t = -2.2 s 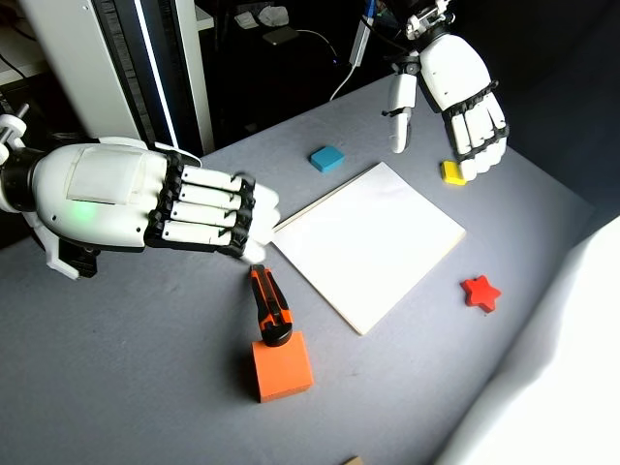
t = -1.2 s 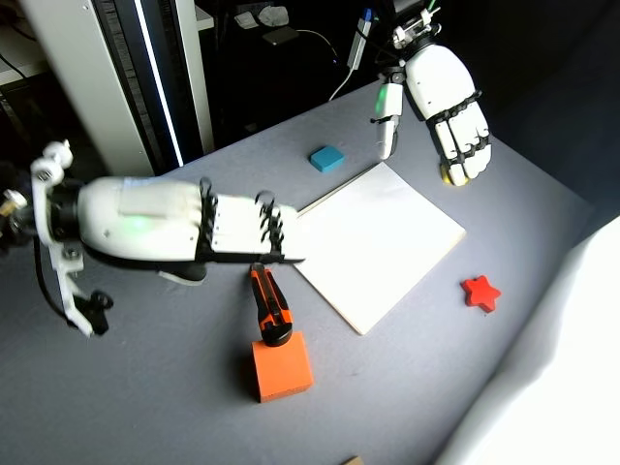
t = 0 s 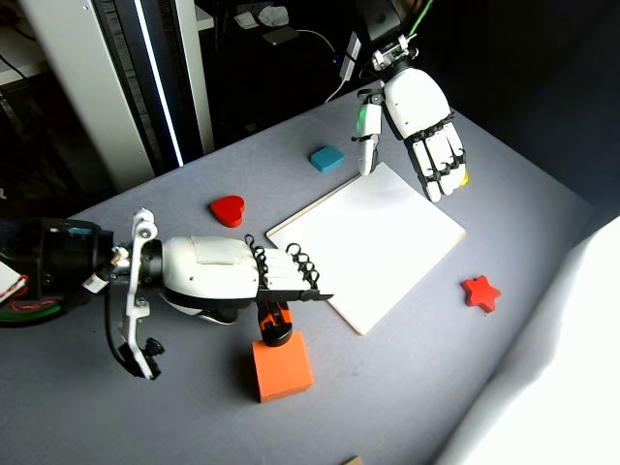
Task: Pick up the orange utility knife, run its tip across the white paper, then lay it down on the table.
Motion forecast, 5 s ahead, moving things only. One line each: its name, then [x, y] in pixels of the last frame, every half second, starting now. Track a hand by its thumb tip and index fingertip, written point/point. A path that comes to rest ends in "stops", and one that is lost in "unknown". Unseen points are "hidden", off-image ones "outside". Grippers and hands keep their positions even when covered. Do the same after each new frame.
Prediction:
orange and black utility knife: [271, 306] [271, 306] [273, 305] [275, 304] [270, 303] [263, 302] hidden hidden [294, 267] [316, 248] [345, 221]
orange cube: [282, 367] [282, 367] [282, 367] [283, 366] [274, 370] [264, 375] [248, 377] stops
left robot hand: [233, 317]/[332, 295] [250, 318]/[344, 296] [260, 317]/[351, 297] [270, 317]/[358, 297] [270, 314]/[327, 316] [268, 311]/[287, 339] [263, 314]/[245, 335] [267, 313]/[243, 334] [292, 303]/[270, 314] [328, 282]/[302, 285] [387, 227]/[360, 244]
right robot hand: [365, 174]/[436, 201] [368, 176]/[440, 202] [368, 177]/[439, 203] [367, 177]/[439, 203] [368, 178]/[439, 204] [368, 178]/[439, 204] [369, 178]/[439, 204] [371, 179]/[441, 204] [376, 180]/[447, 204] [384, 182]/[454, 205] [388, 180]/[459, 203]

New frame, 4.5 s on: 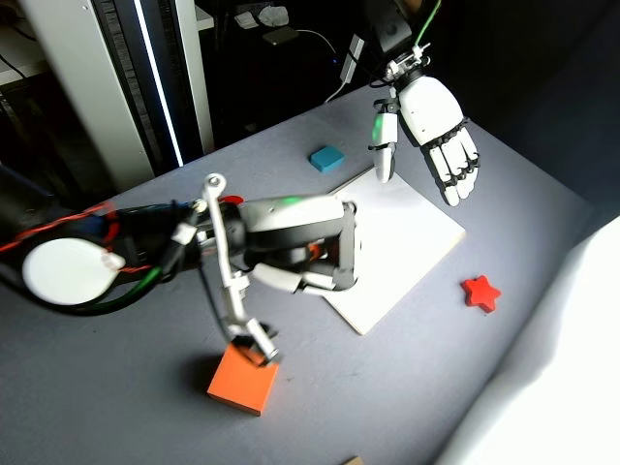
orange and black utility knife: [316, 248] [345, 221] [367, 208] [359, 218] [351, 227] [343, 236] [335, 243] [319, 248] hidden [256, 300] [250, 310]
left robot hand: [328, 282]/[302, 285] [387, 227]/[360, 244] [405, 206]/[383, 229] [396, 216]/[374, 238] [387, 226]/[366, 247] [378, 236]/[357, 257] [363, 252]/[341, 266] [325, 280]/[303, 280] [269, 289]/[242, 300] [250, 304]/[222, 329] [242, 300]/[260, 354]

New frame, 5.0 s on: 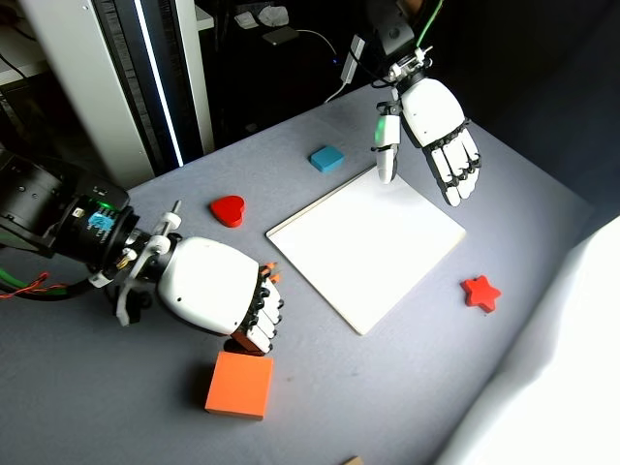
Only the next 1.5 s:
orange and black utility knife: [250, 310] [246, 325] stops
orange cube: [238, 386] [250, 401] stops
left robot hand: [242, 300]/[260, 354] [242, 283]/[299, 354] [241, 239]/[302, 345] [238, 210]/[237, 333]
right robot hand: [386, 183]/[455, 205] [386, 183]/[454, 205] [377, 184]/[445, 213] [365, 179]/[417, 195]

